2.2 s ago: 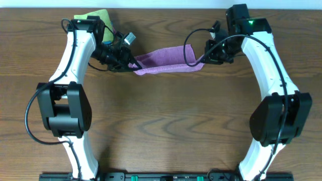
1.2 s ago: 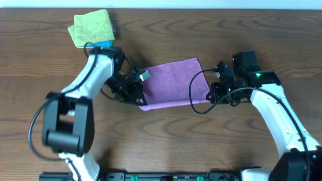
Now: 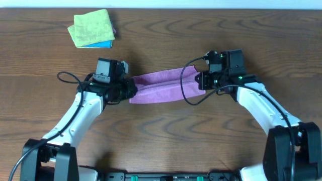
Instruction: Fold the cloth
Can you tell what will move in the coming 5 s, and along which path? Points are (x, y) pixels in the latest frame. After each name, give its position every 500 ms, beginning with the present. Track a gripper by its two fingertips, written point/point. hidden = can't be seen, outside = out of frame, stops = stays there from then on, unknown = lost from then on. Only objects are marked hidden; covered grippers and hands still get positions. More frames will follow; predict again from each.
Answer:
robot's left gripper: (135, 89)/(136, 89) (135, 82)/(135, 82) (134, 81)/(135, 81) (123, 81)/(137, 76) (133, 71)/(133, 71) (136, 80)/(136, 80) (143, 82)/(143, 82) (142, 84)/(142, 84) stops
robot's right gripper: (196, 78)/(196, 78) (193, 74)/(193, 74) (191, 74)/(192, 74) (187, 75)/(200, 74) (207, 70)/(224, 78) (204, 86)/(217, 98) (203, 84)/(216, 97) (191, 82)/(202, 93) (181, 77)/(191, 85) (183, 74)/(188, 78) (188, 78)/(188, 78)

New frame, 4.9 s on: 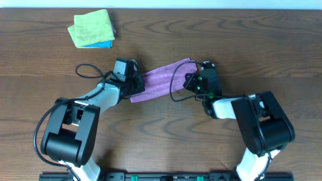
purple cloth: (163, 81) (160, 83) (155, 83) (148, 83) (146, 83) (145, 84) stops
robot's left gripper: (142, 85)/(142, 85) (142, 85)/(142, 85) (142, 85)/(142, 85) (141, 85)/(142, 84) (138, 78)/(138, 78) (123, 69)/(123, 69) (112, 64)/(112, 64) (110, 63)/(110, 63) (104, 64)/(115, 60) (98, 69)/(120, 62) (104, 80)/(124, 70)
robot's right gripper: (187, 76)/(187, 76) (185, 72)/(185, 72) (166, 73)/(166, 73) (154, 80)/(154, 80) (149, 80)/(149, 80) (147, 81)/(147, 81) (136, 89)/(140, 86) (124, 102)/(132, 95) (121, 106)/(137, 95) (161, 86)/(180, 77) (205, 99)/(226, 92)

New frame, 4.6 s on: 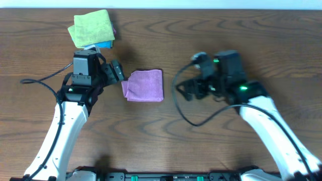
purple cloth: (144, 86) (144, 86) (144, 86) (144, 86) (144, 86) (144, 86) (141, 69) (137, 52) (131, 33) (113, 14) (95, 13)
robot's left gripper: (99, 73)/(120, 65) (106, 82)/(125, 72) (113, 92)/(131, 80) (120, 102)/(134, 87) (125, 105)/(135, 89) (127, 100)/(136, 84) (138, 92)/(141, 87) (143, 76)/(143, 75) (120, 20)/(120, 20) (104, 10)/(104, 10) (89, 10)/(89, 10)
robot's right gripper: (176, 87)/(195, 79) (207, 106)/(228, 100) (208, 119)/(229, 116) stops

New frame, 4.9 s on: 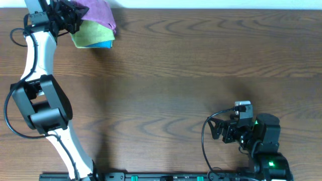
purple cloth: (96, 12) (95, 17) (94, 20) (93, 22) (92, 22) (91, 22) (91, 23) (91, 23) (91, 23) (92, 23) (93, 25)
robot's left gripper: (88, 9)/(88, 9) (85, 16)/(85, 16) (85, 29)/(85, 28) (80, 29)/(84, 19) (72, 22)/(79, 5) (66, 17)/(74, 0) (60, 11)/outside outside (89, 4)/(89, 4) (94, 17)/(94, 17) (95, 18)/(95, 18)

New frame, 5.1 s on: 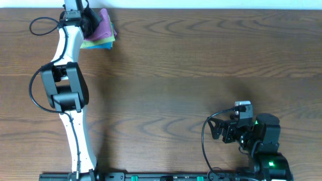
robot's left gripper: (95, 21)/(95, 21) (85, 16)/(102, 6) (76, 1)/outside (78, 7)/outside (77, 33)/(101, 26) (78, 28)/(104, 22) (79, 69)/(104, 63) (77, 110)/(101, 104) (76, 119)/(100, 113) (73, 116)/(98, 112) (73, 115)/(98, 111)

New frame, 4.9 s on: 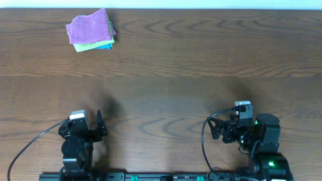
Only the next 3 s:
robot's right gripper: (209, 119)/(229, 116) (209, 119)/(229, 116) (220, 123)/(244, 123) (226, 123)/(252, 123) stops

